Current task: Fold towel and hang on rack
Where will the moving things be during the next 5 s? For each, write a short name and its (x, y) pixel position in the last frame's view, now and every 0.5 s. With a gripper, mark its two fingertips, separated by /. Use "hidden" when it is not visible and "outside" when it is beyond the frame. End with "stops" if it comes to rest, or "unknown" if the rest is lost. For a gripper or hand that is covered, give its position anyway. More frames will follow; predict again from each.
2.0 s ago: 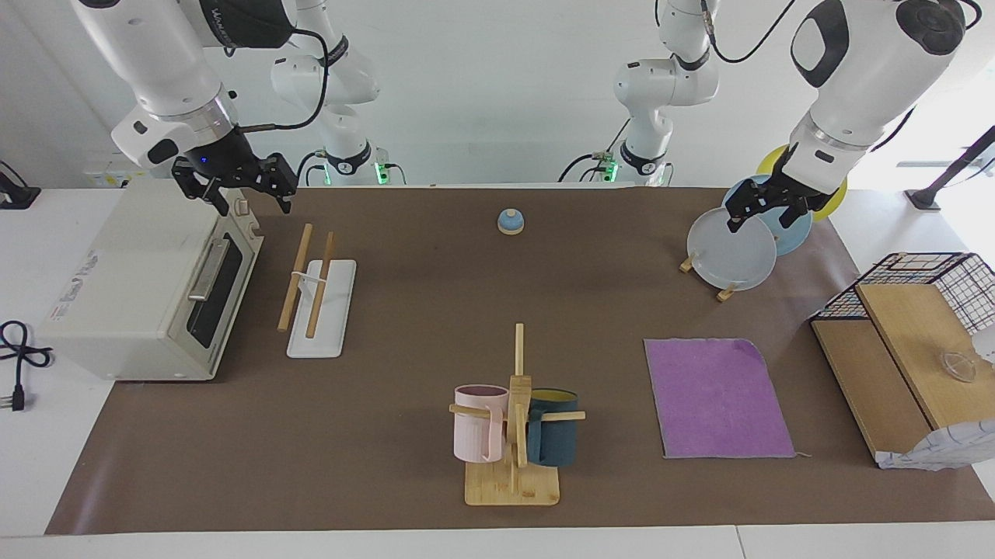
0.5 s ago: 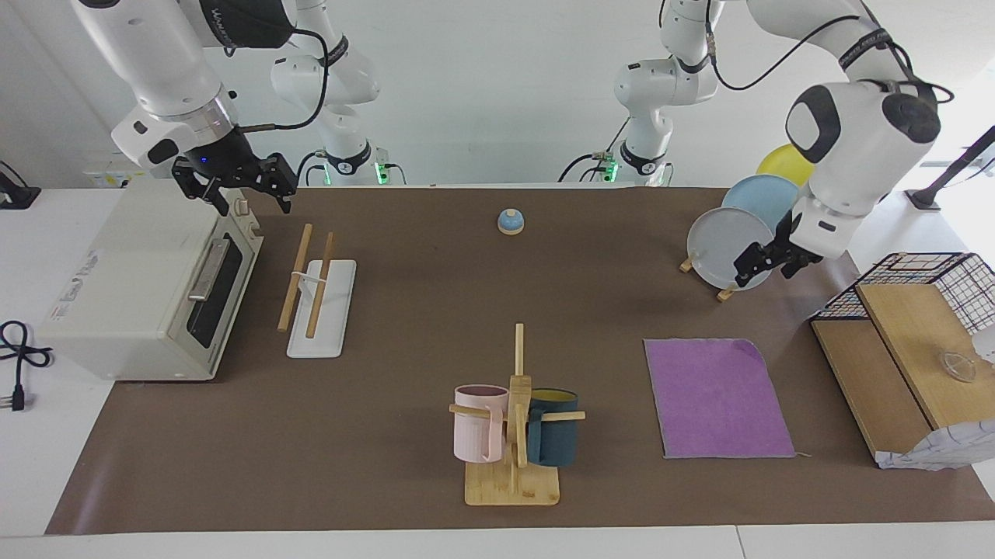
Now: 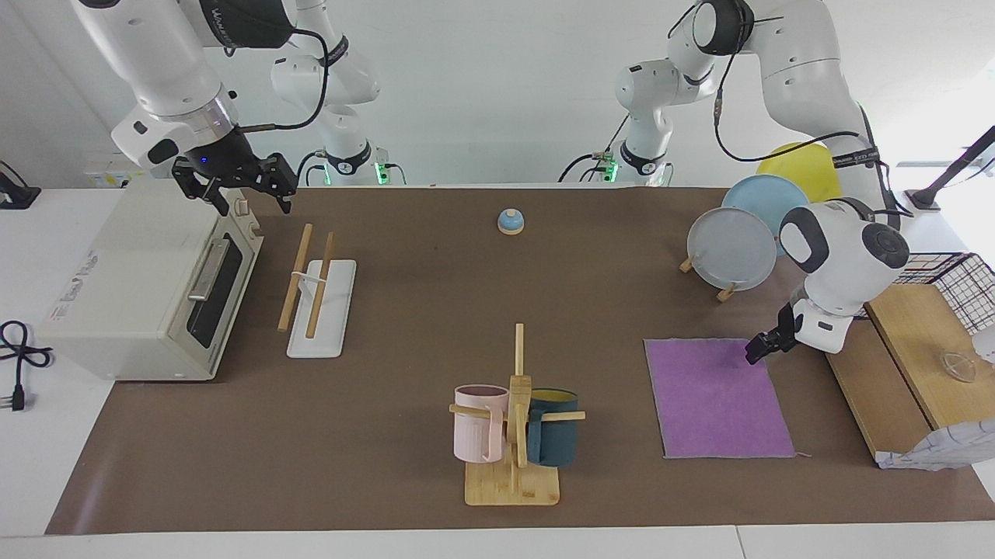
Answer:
purple and grey towel: (717, 398) (717, 398) (717, 398) (717, 397) (717, 396) (679, 390) (667, 382) stops
robot's left gripper: (753, 362)/(784, 350) (753, 359)/(774, 352) (757, 355)/(762, 353) (760, 354)/(760, 353) (754, 348)/(755, 348) (661, 333)/(662, 333) (637, 327)/(651, 328) (669, 330)/(711, 331) (666, 349)/(701, 351) (667, 354)/(694, 356) (672, 357)/(685, 358)

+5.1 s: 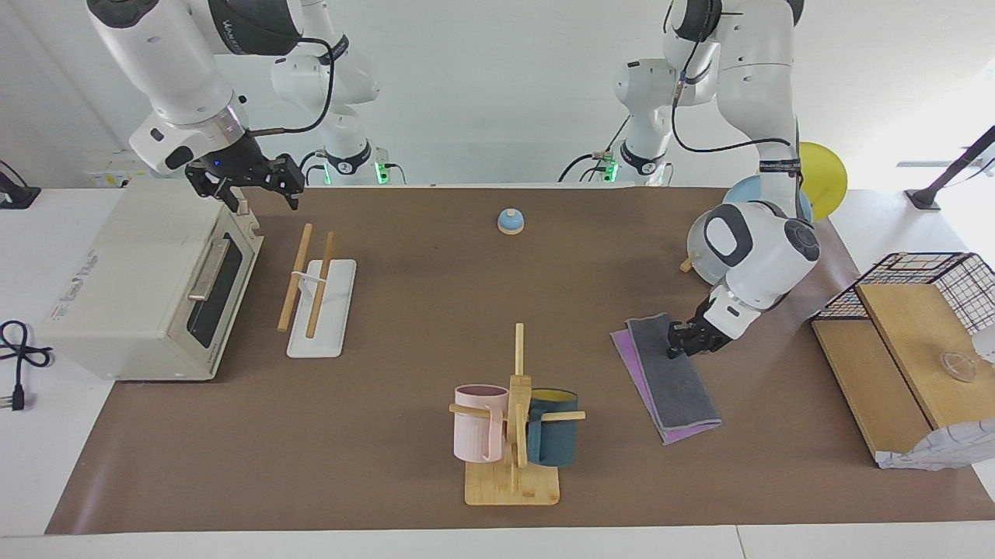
purple and grey towel: (667, 380) (666, 380) (647, 351) (629, 323) (574, 272) (549, 259) (546, 258) (546, 258) (545, 258) (542, 258) (529, 265)
robot's left gripper: (672, 358)/(684, 358) (676, 358)/(678, 358) (675, 341)/(677, 340) (635, 307)/(636, 305) (592, 262)/(591, 259) (569, 250)/(567, 247) (560, 248)/(559, 245) (559, 247)/(557, 244) (559, 248)/(557, 244) (562, 250)/(555, 237) (600, 268)/(583, 229)
robot's right gripper: (238, 208)/(293, 206) (243, 208)/(298, 205) (269, 203)/(318, 205) (342, 203)/(367, 217) (448, 195)/(454, 217) (487, 199)/(482, 227) (525, 219)/(523, 245) (531, 232)/(529, 256) (538, 246)/(538, 249) (539, 247)/(539, 248) (501, 252)/(501, 252)

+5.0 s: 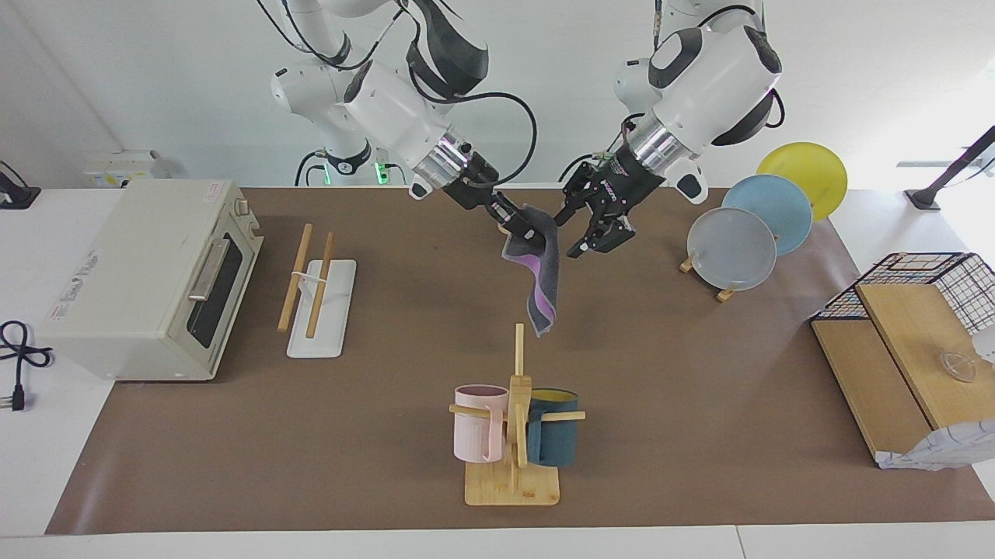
purple and grey towel: (535, 264) (465, 274) (382, 286) (330, 291) (306, 285) (292, 281) (293, 282) (303, 287) stops
robot's left gripper: (594, 266)/(576, 227) (657, 274)/(651, 242) (700, 272)/(719, 253) (726, 252)/(771, 245) (727, 226)/(778, 222) stops
robot's right gripper: (509, 250)/(510, 250) (454, 256)/(455, 256) (372, 269)/(373, 269) (314, 272)/(315, 272) (277, 269)/(278, 269) (258, 267)/(259, 267) (259, 267)/(262, 266) (253, 267)/(265, 265) (225, 254)/(264, 249) (196, 227)/(253, 220) (201, 222)/(260, 219)

